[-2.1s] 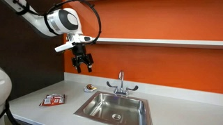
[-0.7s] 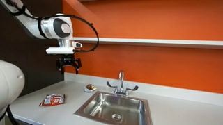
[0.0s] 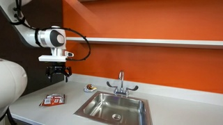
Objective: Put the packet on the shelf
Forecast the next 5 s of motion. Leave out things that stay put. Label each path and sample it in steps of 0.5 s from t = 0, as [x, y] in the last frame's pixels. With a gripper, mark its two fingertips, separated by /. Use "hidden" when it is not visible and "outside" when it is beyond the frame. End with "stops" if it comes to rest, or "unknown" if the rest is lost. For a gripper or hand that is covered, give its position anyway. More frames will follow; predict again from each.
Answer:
red snack packet: [53, 100] [53, 100] [53, 100] [53, 100] [53, 100] [53, 100] [53, 100] [54, 99] [55, 98] [56, 96] [57, 94]
gripper: [67, 82]/[53, 82] [66, 84]/[53, 84] [66, 90]/[53, 90] [64, 93]/[52, 93] [62, 94]/[49, 95] [59, 97]/[46, 97] [59, 98]/[46, 99] [57, 99]/[51, 99] [56, 96]/[55, 96] [57, 95]/[57, 95] [59, 93]/[59, 93]

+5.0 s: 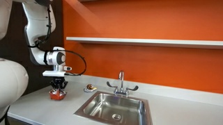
red snack packet: [57, 94] [60, 88] [64, 81] [70, 70] [72, 56] [74, 41] [78, 31] [84, 29] [90, 31] [94, 33] [94, 34]
gripper: [59, 93]/[59, 93] [62, 88]/[61, 88] [65, 80]/[64, 80] [71, 71]/[71, 71] [72, 56]/[72, 56] [73, 40]/[73, 40] [78, 29]/[78, 30] [83, 26]/[82, 26] [91, 30]/[90, 30] [95, 33]/[94, 33] [98, 33]/[95, 34]

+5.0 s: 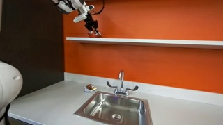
gripper: [98, 33]/[95, 34] [99, 30]/[92, 32] [97, 27]/[90, 29] [94, 24]/[87, 27] [91, 24]/[83, 27] [84, 34]/[76, 37] [82, 48]/[74, 51] [84, 61]/[74, 63] [89, 68]/[78, 69] [97, 71]/[86, 72] [99, 77]/[88, 77]

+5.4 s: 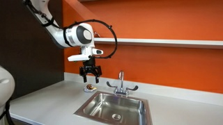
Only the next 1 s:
gripper: [98, 83]/[86, 82] [95, 85]/[84, 84] [90, 85]/[79, 85]

